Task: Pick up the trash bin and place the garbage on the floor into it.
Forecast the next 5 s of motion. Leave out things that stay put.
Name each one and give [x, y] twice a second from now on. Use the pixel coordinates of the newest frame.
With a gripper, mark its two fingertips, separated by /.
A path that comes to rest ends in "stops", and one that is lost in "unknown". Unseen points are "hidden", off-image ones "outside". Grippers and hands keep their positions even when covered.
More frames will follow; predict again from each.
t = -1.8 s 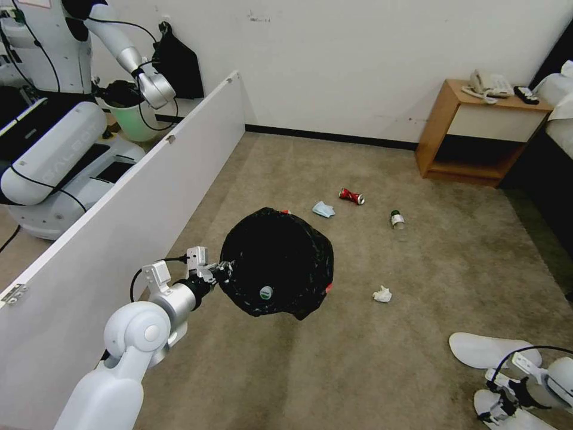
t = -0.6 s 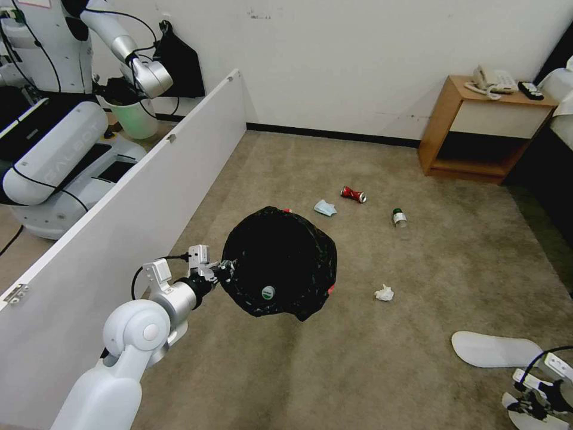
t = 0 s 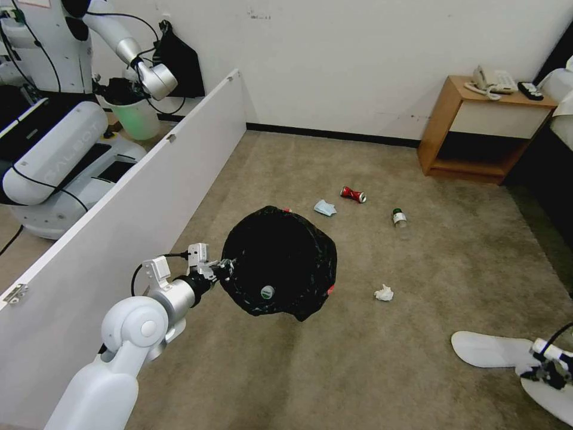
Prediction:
trash bin with black liner: [279, 262] [278, 260] [285, 263] [291, 266] [299, 274] [308, 279] [317, 276] [325, 271] [333, 267] [341, 266] [348, 261]
white slipper: [550, 389] [521, 334] [484, 276] [446, 219] [434, 189] [429, 162] [428, 123] [415, 106] [382, 135] [354, 179] [341, 212]
robot's left gripper: [240, 256]/[241, 256] [239, 254]/[239, 254] [242, 249]/[242, 249] [252, 253]/[252, 253] [263, 267]/[263, 267] [267, 266]/[268, 266] [279, 265]/[279, 265] [284, 257]/[284, 257] [293, 255]/[293, 255] [301, 252]/[301, 252] [305, 252]/[305, 252]
robot's right gripper: [525, 371]/[525, 372] [494, 310]/[493, 311] [444, 245]/[444, 245] [432, 194]/[431, 194] [423, 168]/[422, 169] [420, 138]/[419, 138] [431, 85]/[431, 85] [423, 51]/[422, 51] [384, 94]/[384, 94] [350, 161]/[350, 162] [336, 194]/[336, 194]

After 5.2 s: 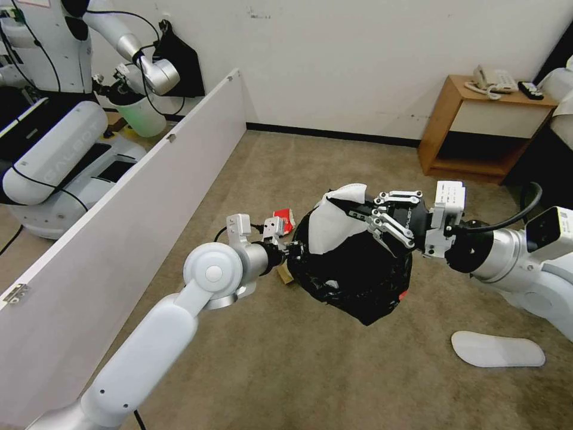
trash bin with black liner: [351, 257] [353, 254] [354, 253] [355, 252] [355, 251] [355, 250] [355, 250] [351, 251] [342, 255] [331, 258] [319, 260]
white slipper: [338, 219] [338, 226] [341, 227] [343, 229] [342, 231] [336, 241] [328, 254] [324, 255] [315, 259] [304, 261] [293, 263]
robot's left gripper: [308, 246]/[308, 246] [310, 242]/[311, 242] [310, 242]/[310, 242] [310, 239]/[310, 239] [310, 238]/[310, 238] [310, 239]/[310, 239] [311, 239]/[311, 239] [311, 239]/[311, 239] [301, 244]/[301, 244] [286, 248]/[286, 248] [274, 251]/[274, 251]
robot's right gripper: [336, 198]/[336, 198] [334, 207]/[334, 208] [336, 211]/[335, 212] [338, 211]/[337, 212] [340, 200]/[332, 223] [348, 189]/[331, 240] [349, 189]/[331, 243] [353, 183]/[335, 237] [369, 171]/[348, 222] [400, 170]/[376, 210] [421, 198]/[399, 232]

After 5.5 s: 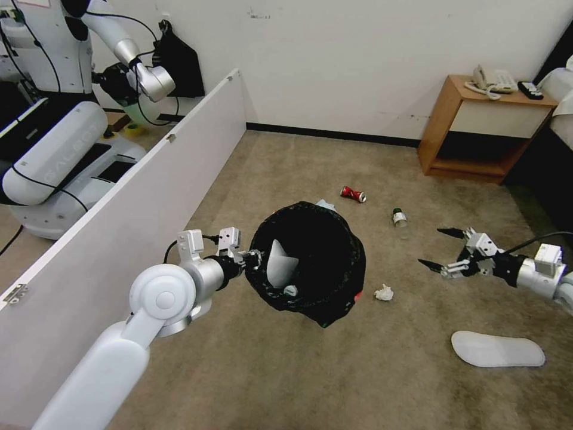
trash bin with black liner: [306, 262] [307, 262] [307, 262] [309, 263] [312, 264] [316, 266] stops
white slipper: [282, 265] [282, 266] [282, 266] [284, 267] [287, 268] [291, 270] stops
robot's left gripper: [266, 252]/[266, 252] [266, 254]/[266, 254] [267, 249]/[267, 249] [266, 254]/[266, 254] [271, 255]/[271, 255] [277, 255]/[277, 255] stops
robot's right gripper: [441, 231]/[422, 261] [460, 247]/[444, 277] [475, 264]/[463, 295] [521, 291]/[511, 322] [530, 303]/[514, 327] [565, 328]/[555, 359] [562, 323]/[551, 354] [542, 315]/[528, 344] [533, 315]/[519, 343] [509, 312]/[497, 339] [490, 305]/[481, 333]

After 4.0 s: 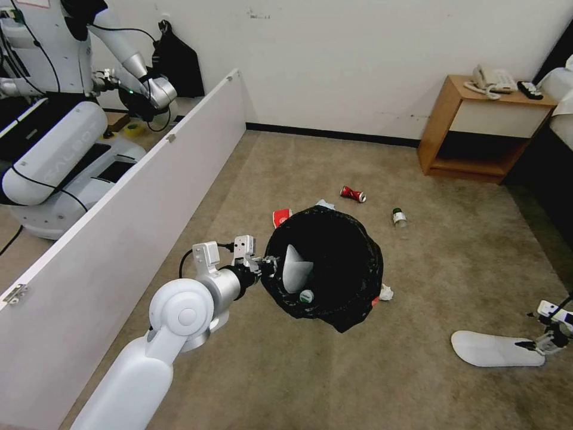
trash bin with black liner: [323, 266] [322, 266] [320, 265] [318, 265] [315, 265] [314, 266] [312, 269] stops
white slipper: [296, 271] [295, 270] [294, 270] [292, 270] [289, 271] [288, 272] [286, 275] stops
robot's left gripper: [281, 256]/[282, 256] [281, 256]/[281, 256] [280, 255]/[280, 255] [276, 257]/[276, 257] [275, 256]/[275, 256] [273, 258]/[273, 258] [272, 262]/[272, 261] stops
robot's right gripper: [533, 315]/[519, 343] [509, 312]/[497, 339] [490, 305]/[481, 333] [475, 316]/[473, 344] [465, 310]/[467, 337] [467, 311]/[472, 338] [467, 319]/[471, 346] [465, 323]/[467, 349] [468, 339]/[471, 366] [472, 342]/[473, 369] [479, 345]/[478, 371]

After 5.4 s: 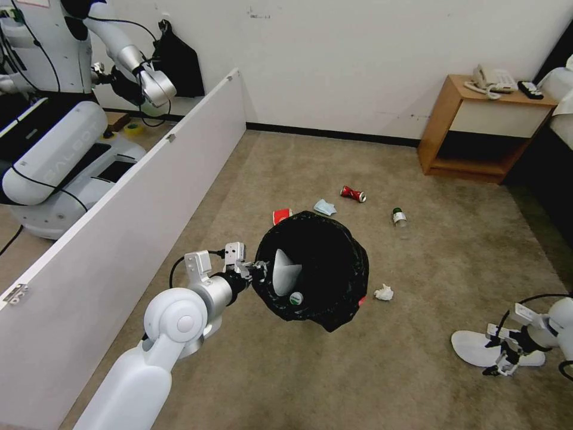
white slipper: [498, 349] [498, 349] [498, 349] [498, 349] [497, 349] [496, 349] [495, 349] [497, 348] [499, 348] [509, 344] [531, 334]
robot's right gripper: [491, 346]/[487, 372] [499, 344]/[489, 368] [495, 338]/[481, 359] [490, 334]/[475, 355] [487, 333]/[471, 354] [484, 332]/[469, 353] [482, 333]/[467, 353] [478, 341]/[471, 350] [475, 347]/[475, 347] [480, 346]/[480, 346] [509, 333]/[509, 333]

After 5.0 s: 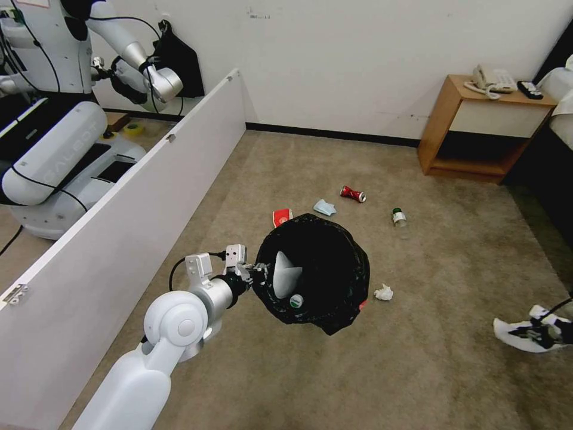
trash bin with black liner: [312, 271] [312, 275] [308, 275] [306, 274] [310, 271] [313, 268] [318, 265] [326, 261] [328, 262] [324, 264] [323, 264]
white slipper: [286, 276] [286, 279] [283, 279] [281, 279] [284, 275] [287, 271] [292, 267] [300, 264] stops
white slipper: [531, 334] [540, 313] [511, 262] [475, 224] [459, 182] [443, 141] [422, 108] [379, 110] [338, 158] [319, 215] [318, 228]
robot's left gripper: [272, 262]/[272, 262] [272, 264]/[272, 264] [269, 265]/[269, 264] [266, 264]/[266, 264] [265, 261]/[265, 261] [270, 259]/[270, 259] [277, 253]/[277, 253] [286, 249]/[287, 249] [287, 248]/[287, 248] [283, 250]/[284, 250] [283, 252]/[283, 252]
robot's right gripper: [509, 333]/[509, 333] [528, 310]/[528, 310] [502, 263]/[502, 263] [464, 222]/[464, 222] [451, 187]/[451, 187] [445, 142]/[444, 142] [428, 99]/[428, 99] [388, 103]/[388, 103] [343, 161]/[343, 161] [324, 212]/[324, 212] [321, 227]/[321, 227]

